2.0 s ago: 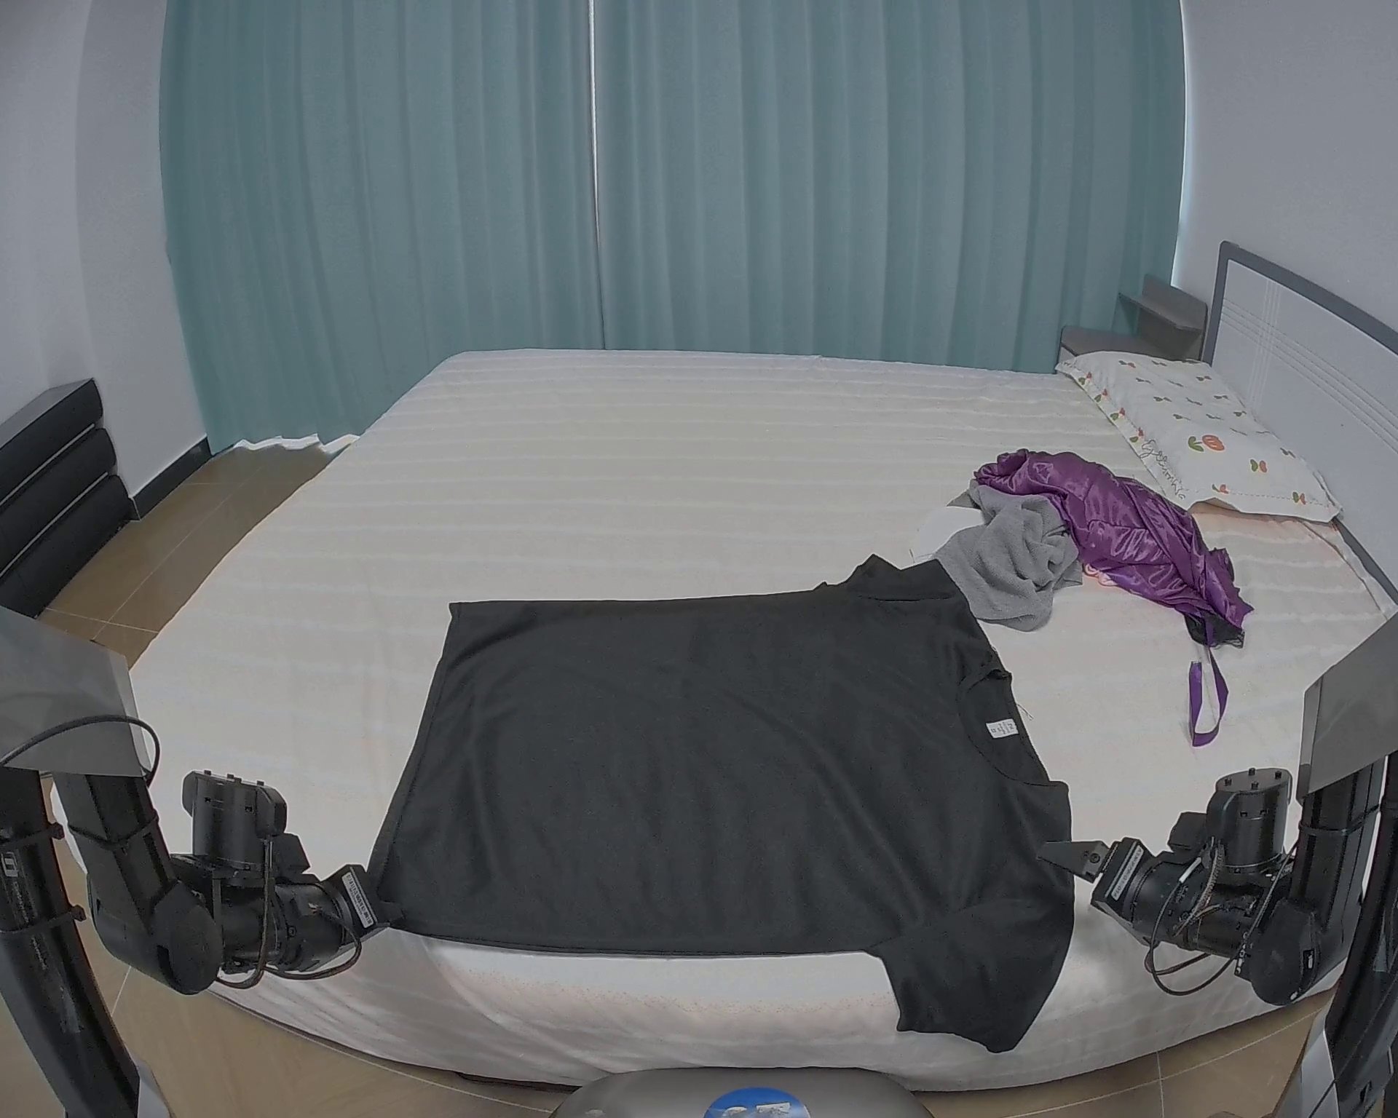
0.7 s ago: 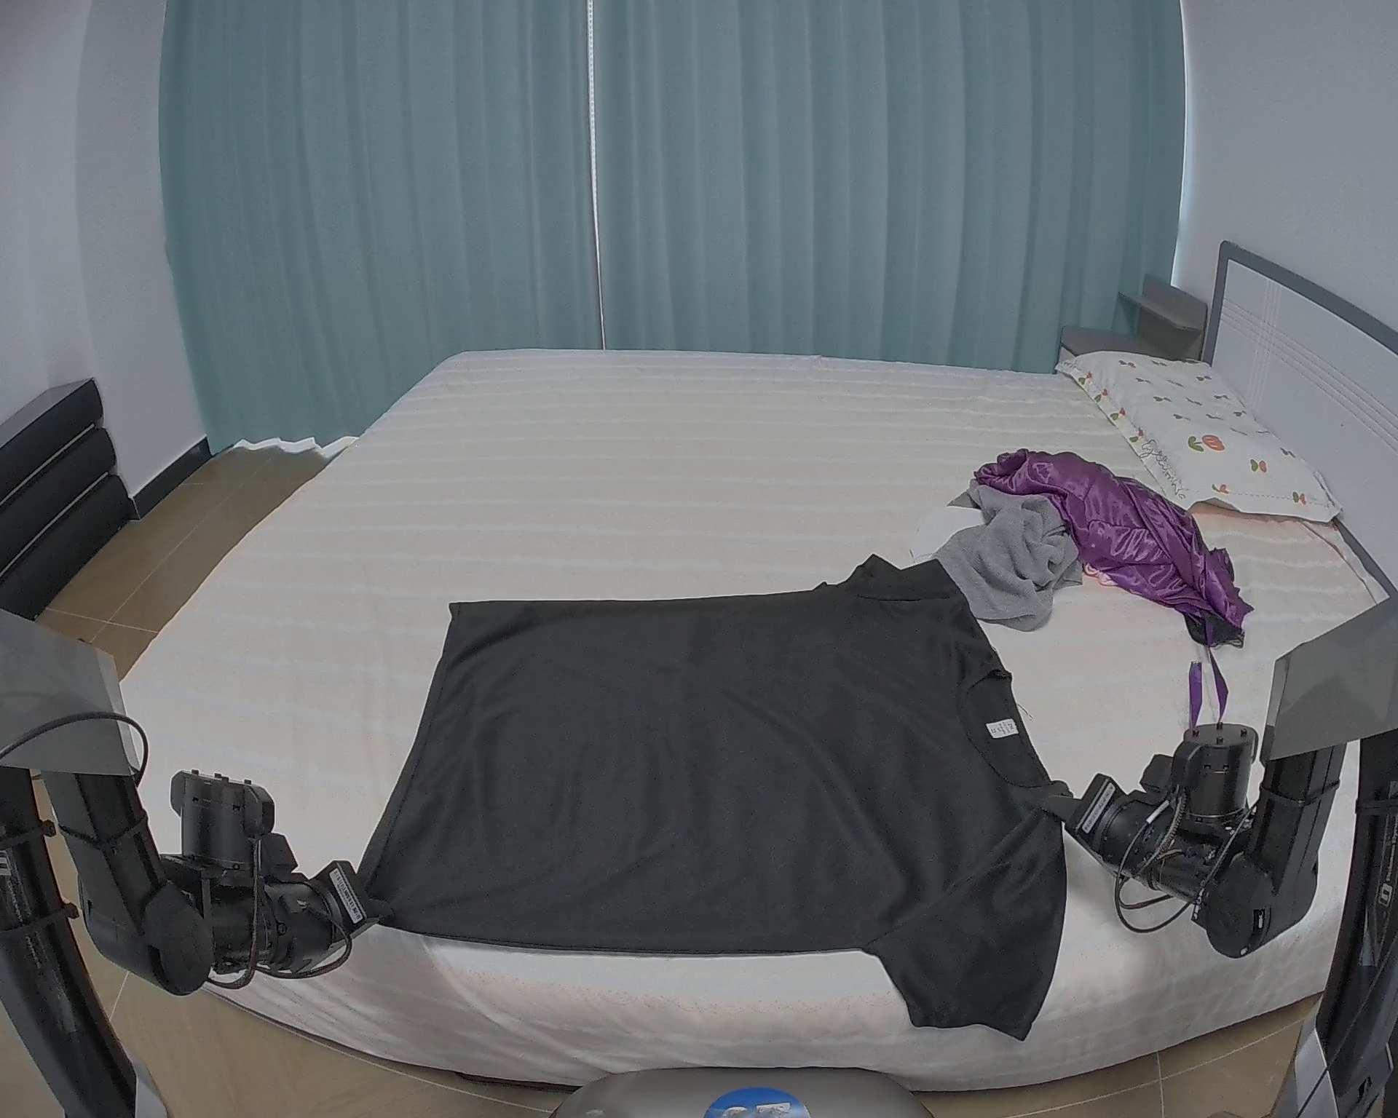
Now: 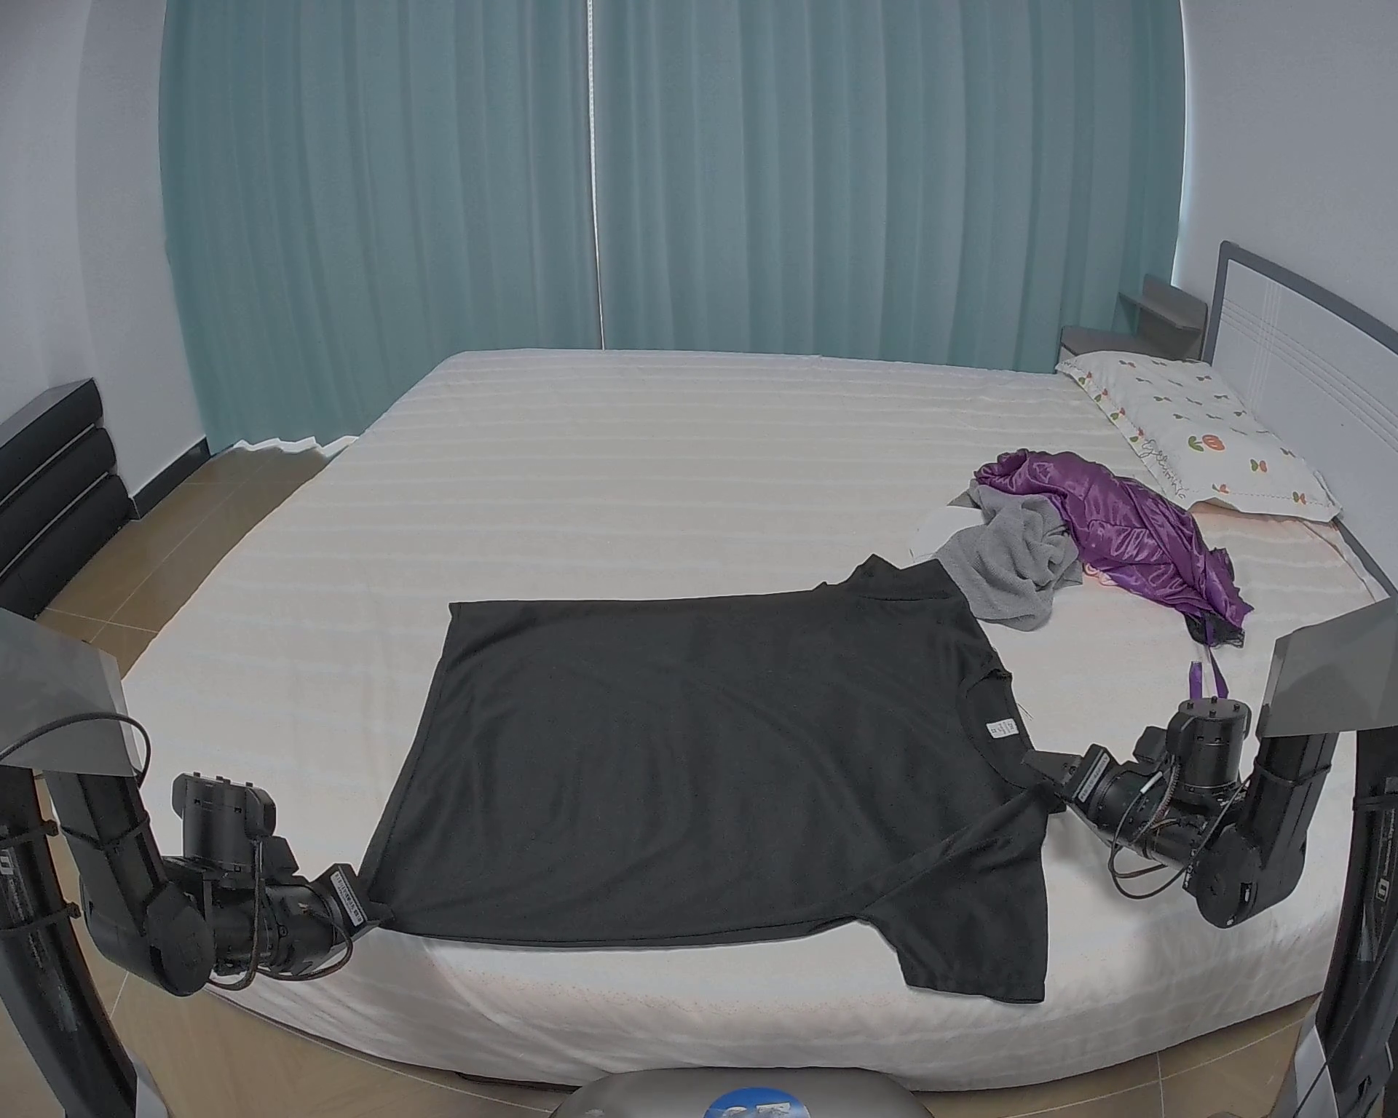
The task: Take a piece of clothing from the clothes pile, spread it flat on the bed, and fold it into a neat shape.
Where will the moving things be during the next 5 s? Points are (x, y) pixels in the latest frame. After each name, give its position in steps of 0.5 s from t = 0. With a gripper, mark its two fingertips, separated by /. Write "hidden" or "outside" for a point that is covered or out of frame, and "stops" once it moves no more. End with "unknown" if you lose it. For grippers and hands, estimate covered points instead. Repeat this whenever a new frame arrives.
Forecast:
black T-shirt: (734, 773) (734, 773) (734, 773) (734, 773) (734, 773) (735, 774) (740, 782) (746, 794) (752, 806) (756, 818) (756, 835)
robot's left gripper: (384, 914)/(388, 911) (383, 914)/(387, 911) (383, 913)/(387, 911) (383, 914)/(388, 911) (383, 913)/(387, 910) (373, 903)/(377, 901) (365, 908)/(369, 905) (357, 925)/(361, 923) (384, 960)/(389, 959) (387, 979)/(392, 978) (374, 1003)/(379, 1002)
robot's right gripper: (1031, 759)/(1060, 789) (1028, 830)/(1076, 866) (993, 865)/(1044, 896) (995, 869)/(1037, 895) (1035, 892)/(1037, 894) (1066, 890)/(1069, 892) (1083, 919)/(1086, 920) (1098, 937)/(1100, 938) (1123, 941)/(1126, 941) (1129, 958)/(1133, 958) (1139, 976)/(1142, 975)

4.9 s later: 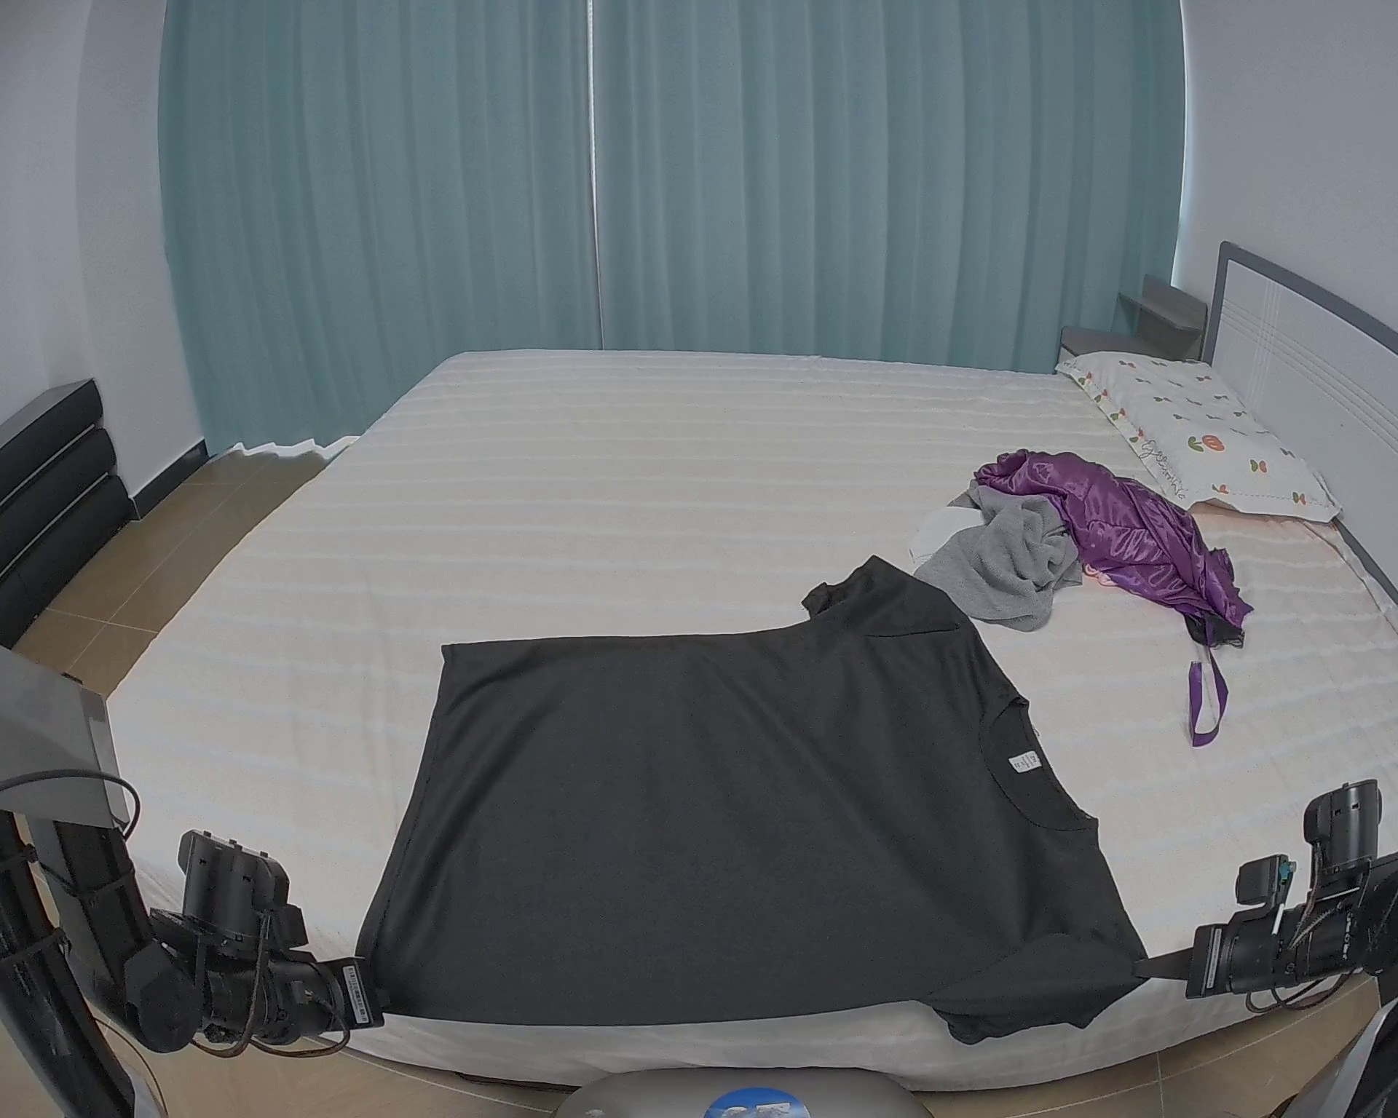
black T-shirt: (756, 832) (756, 847) (753, 858) (749, 843) (746, 810) (745, 797) stops
robot's left gripper: (378, 995)/(384, 994) (364, 1014)/(369, 1013) (352, 1036)/(358, 1037) (360, 951)/(365, 950) (368, 867)/(373, 865) (357, 868)/(362, 866) (369, 850)/(374, 847) (392, 831)/(397, 828) (405, 828)/(409, 825) (380, 858)/(445, 803) (353, 837)/(410, 764)
robot's right gripper: (1139, 967)/(1142, 967) (1143, 992)/(1146, 991) (1146, 1009)/(1150, 1008) (1148, 941)/(1151, 941) (1120, 857)/(1124, 858) (1125, 840)/(1128, 841) (1113, 817)/(1116, 818) (1082, 795)/(1085, 796) (1056, 795)/(1059, 797) (1011, 791)/(1070, 825) (1031, 761)/(1077, 818)

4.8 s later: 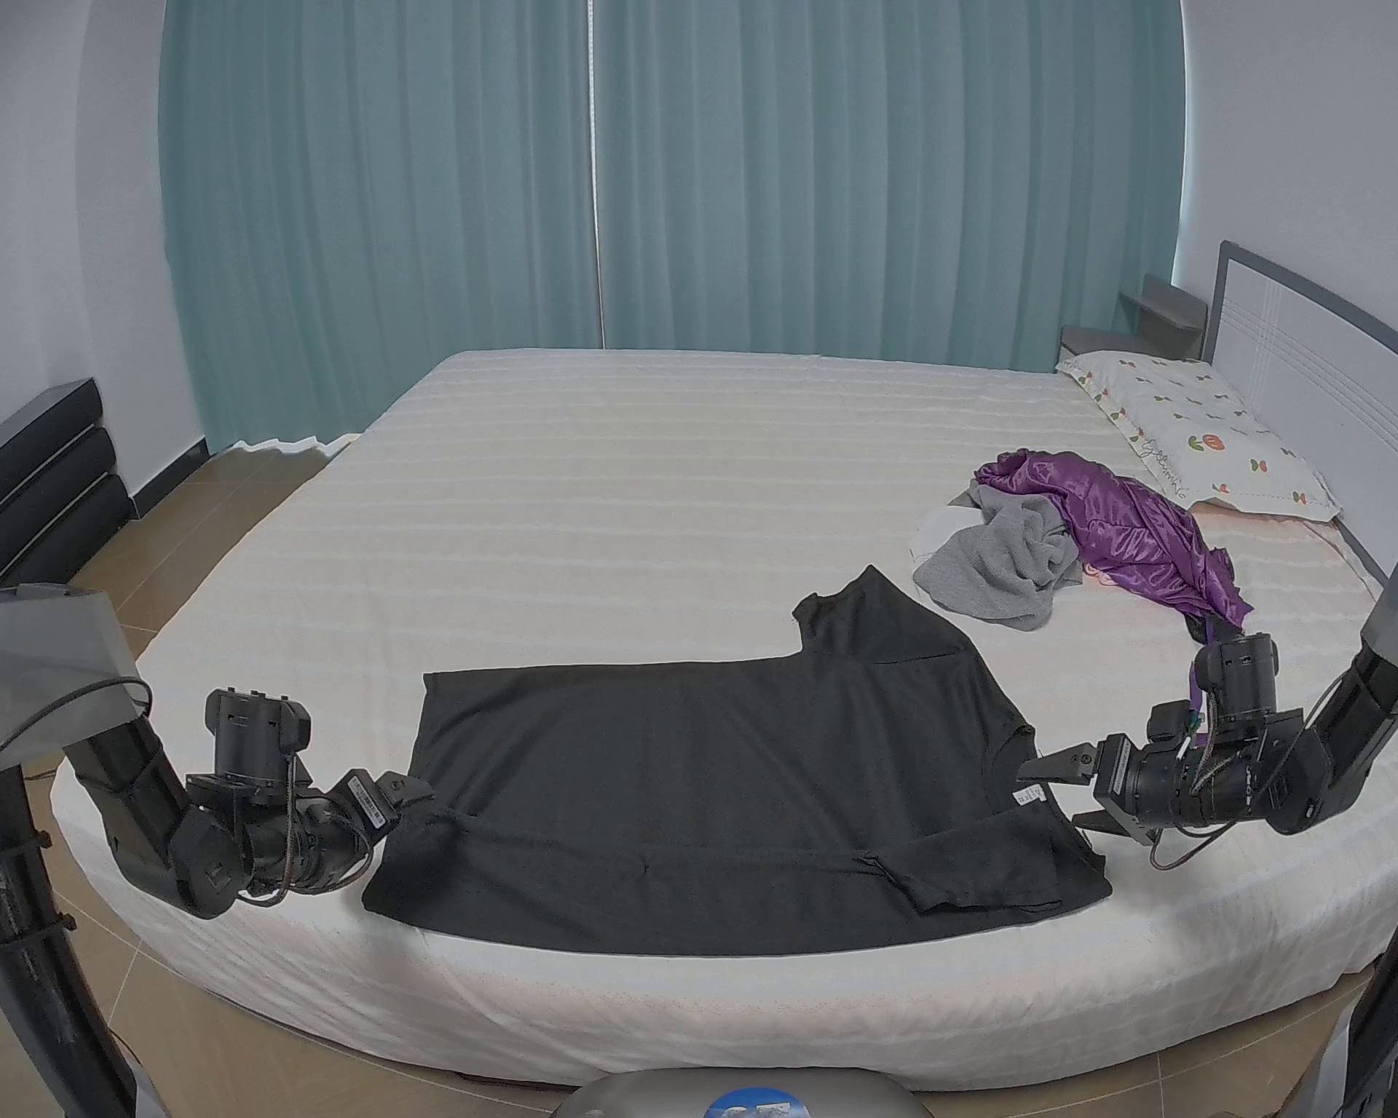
black T-shirt: (743, 793) (743, 809) (743, 821) stops
robot's left gripper: (361, 850)/(426, 791) (353, 836)/(407, 760) (355, 846)/(410, 770) (358, 809)/(423, 747) (393, 813)/(465, 774) (387, 832)/(460, 792) (410, 832)/(415, 829) (398, 832)/(402, 830) stops
robot's right gripper: (1022, 775)/(1075, 820) (1038, 763)/(1079, 828) (1037, 776)/(1079, 839) (1036, 782)/(1079, 844) (1034, 793)/(1079, 851) (1031, 796)/(1076, 853) (1022, 804)/(1071, 854) (1004, 779)/(1057, 816) (1003, 813)/(1057, 832) (1001, 818)/(1056, 829) (1012, 844)/(1049, 852)

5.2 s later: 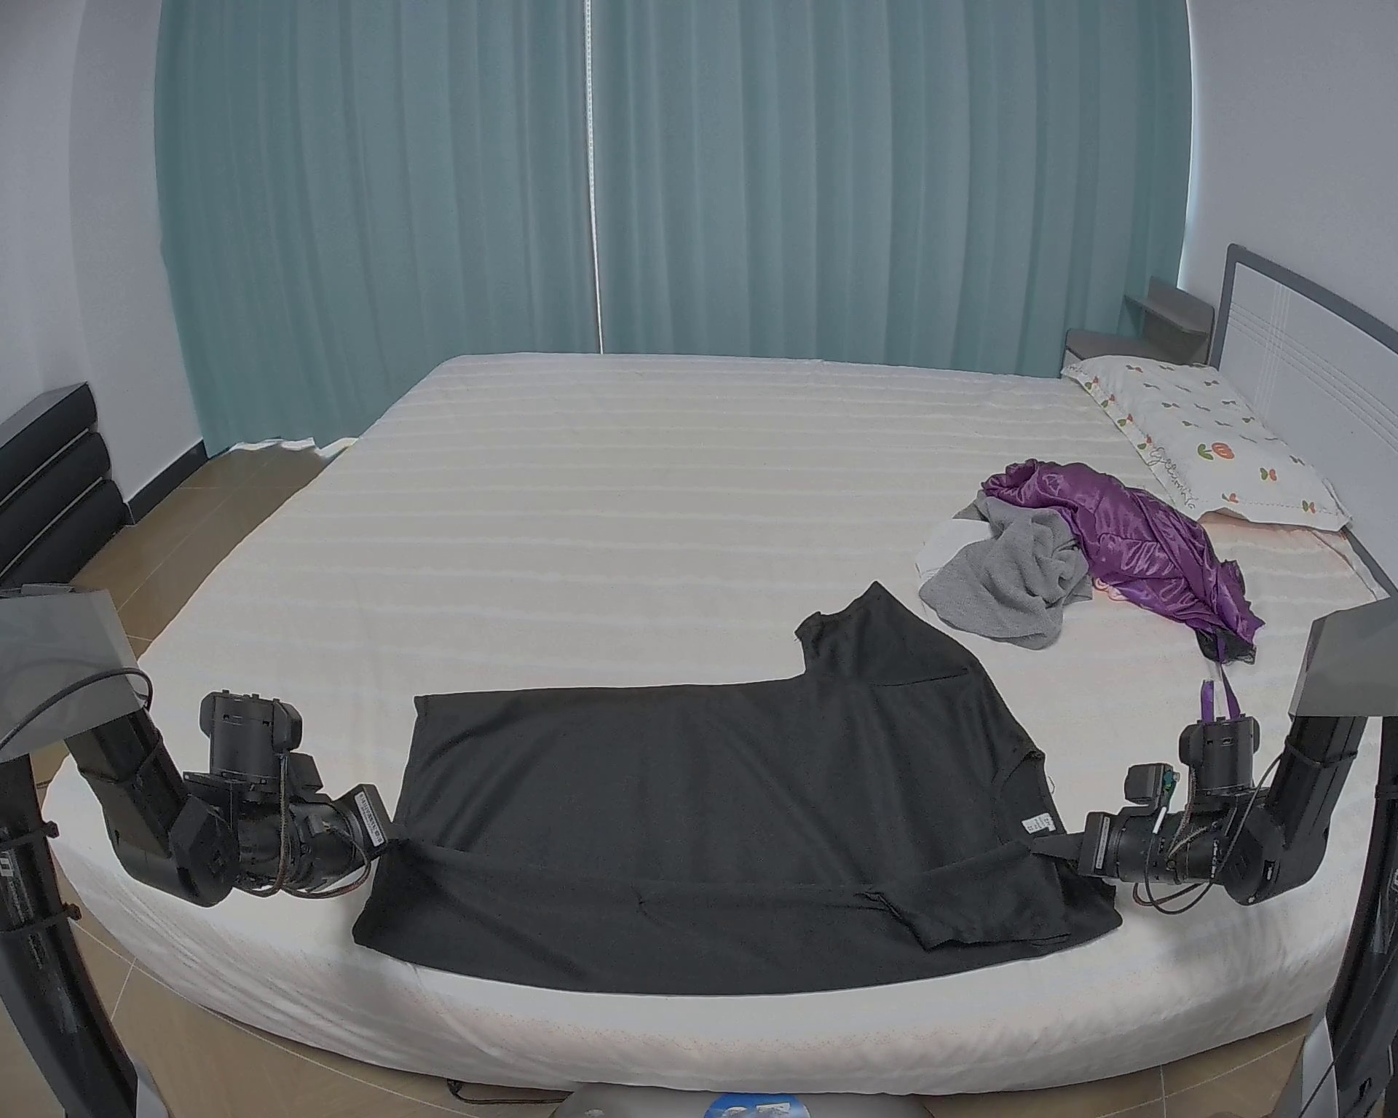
robot's left gripper: (399, 834)/(403, 832) (396, 832)/(400, 830) (390, 826)/(395, 824) (391, 825)/(395, 823) (402, 839)/(406, 836) (383, 861)/(435, 829) (365, 807)/(425, 746) (362, 695)/(417, 630) (398, 680)/(451, 622) (413, 695)/(464, 641) (412, 702)/(463, 651)
robot's right gripper: (1035, 846)/(1039, 847) (1052, 816)/(1055, 817) (1062, 792)/(1064, 794) (1056, 791)/(1059, 792) (1044, 799)/(1047, 800) (1016, 801)/(1061, 824) (1038, 759)/(1072, 809) (1034, 753)/(1068, 804) (1029, 757)/(1065, 807) (1015, 773)/(1052, 822) (1007, 783)/(1045, 831)

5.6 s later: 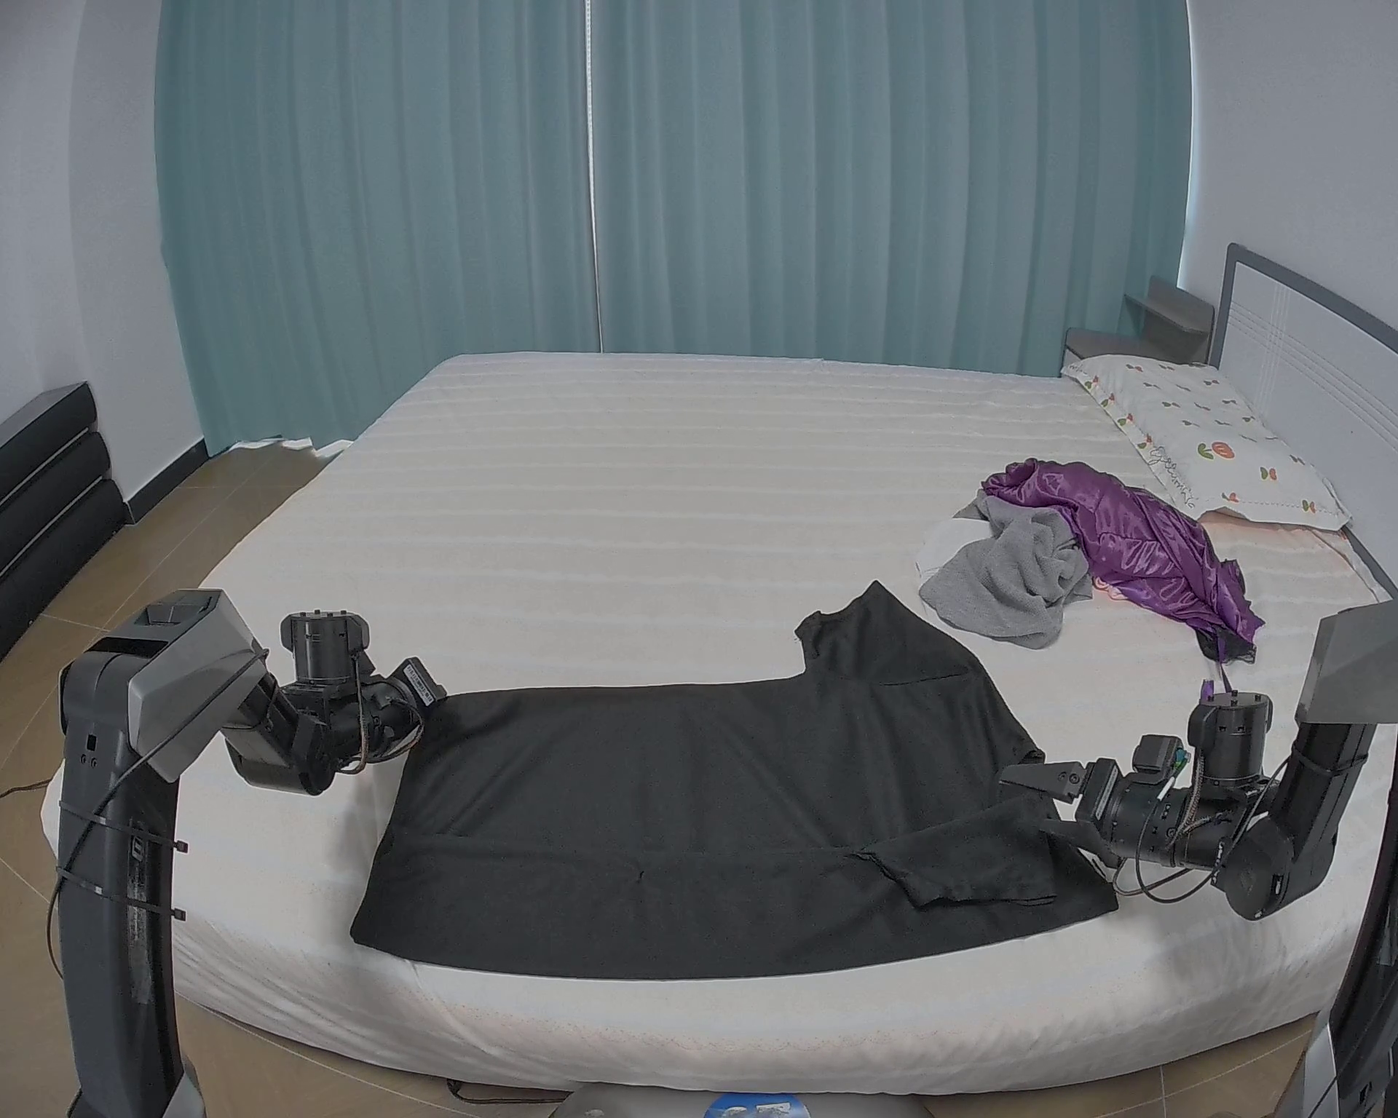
robot's left gripper: (435, 694)/(440, 690) (431, 691)/(434, 688) (430, 693)/(433, 690) (429, 694)/(432, 691) (428, 691)/(432, 688) (429, 690)/(432, 686) (427, 684)/(431, 680) (421, 671)/(424, 668) (410, 658)/(413, 654) stops
robot's right gripper: (1005, 777)/(1043, 825) (973, 696)/(1022, 743) (931, 621)/(989, 662) (916, 623)/(976, 656) (921, 622)/(980, 656) (933, 634)/(976, 659) (961, 649)/(964, 651) (981, 624)/(984, 626) (1001, 613)/(1004, 616) (995, 620)/(999, 624) (930, 617)/(983, 659)

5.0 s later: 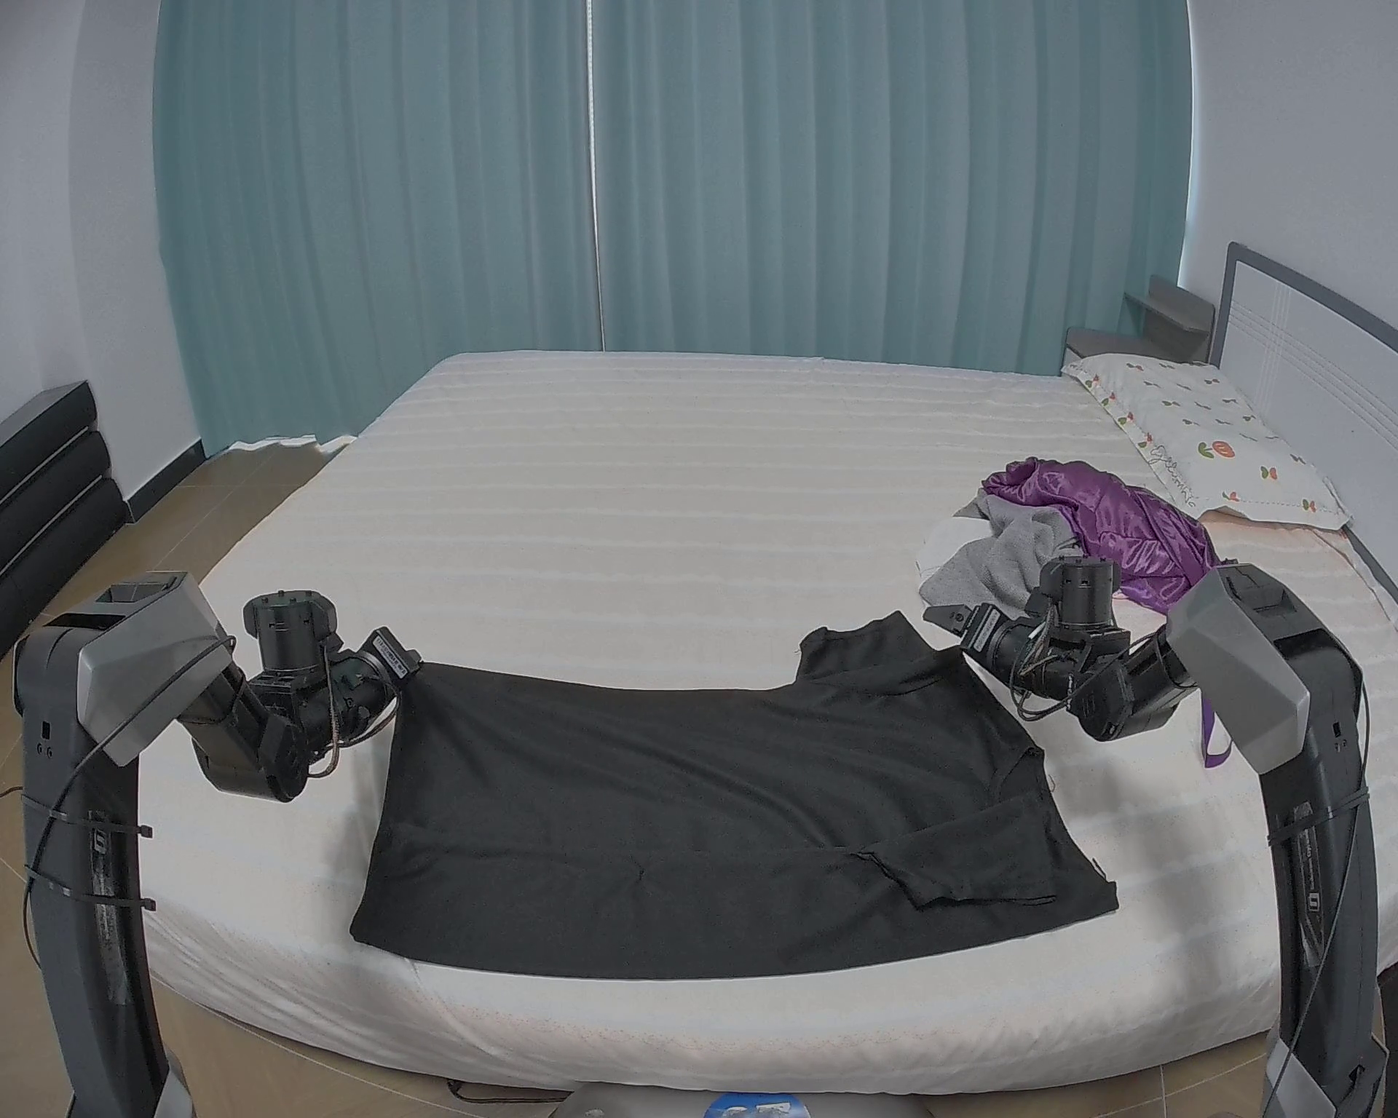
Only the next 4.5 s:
black T-shirt: (732, 817) (732, 817) (729, 809) (727, 801) (727, 810) (727, 829) (727, 847) stops
robot's left gripper: (411, 659)/(414, 655) (411, 660)/(415, 656) (409, 657)/(412, 653) (404, 649)/(407, 645) (403, 676)/(407, 672) (395, 697)/(398, 694) (381, 735)/(385, 732) (387, 784)/(391, 782) (370, 800)/(424, 770) (360, 775)/(419, 731)
robot's right gripper: (930, 617)/(983, 659) (952, 648)/(955, 650) (969, 625)/(973, 627) (992, 603)/(995, 605) (999, 643)/(1001, 646) (1014, 679)/(1016, 681) (1028, 721)/(1031, 723) (1030, 769)/(1033, 771) (1006, 773)/(1044, 789) (1001, 705)/(1043, 752)

